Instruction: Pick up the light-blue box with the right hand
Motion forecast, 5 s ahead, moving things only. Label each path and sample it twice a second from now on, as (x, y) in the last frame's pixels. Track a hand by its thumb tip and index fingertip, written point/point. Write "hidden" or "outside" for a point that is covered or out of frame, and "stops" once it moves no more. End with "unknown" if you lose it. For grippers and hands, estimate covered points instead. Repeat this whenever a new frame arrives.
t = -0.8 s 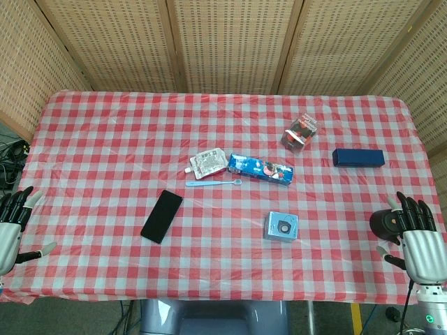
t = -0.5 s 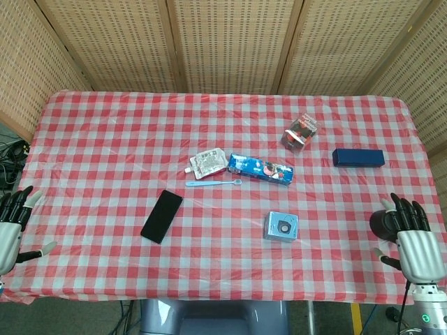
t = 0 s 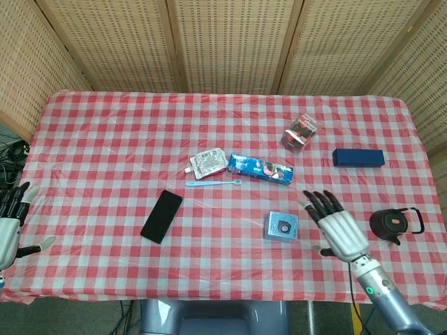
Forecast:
light-blue box: (281, 227) (281, 227) (284, 226) (286, 225) (277, 221) (246, 216) (240, 214) (247, 213) (254, 209) stops
right robot hand: (313, 247)/(299, 200) (266, 248)/(236, 204) (267, 238)/(247, 205) (268, 231)/(255, 205) (262, 230)/(248, 206) (238, 230)/(230, 208) (236, 228)/(232, 204) (245, 229)/(236, 193) (253, 229)/(233, 187) (246, 226)/(223, 209) (245, 225)/(227, 214)

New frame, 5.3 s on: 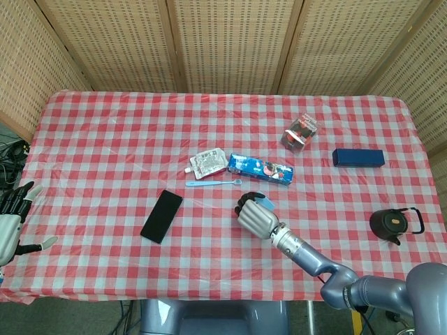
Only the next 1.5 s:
light-blue box: (258, 208) hidden (243, 221) (251, 223)
right robot hand: (248, 223)/(237, 214) (245, 228)/(233, 209) (253, 236)/(240, 200) (263, 240)/(247, 193)

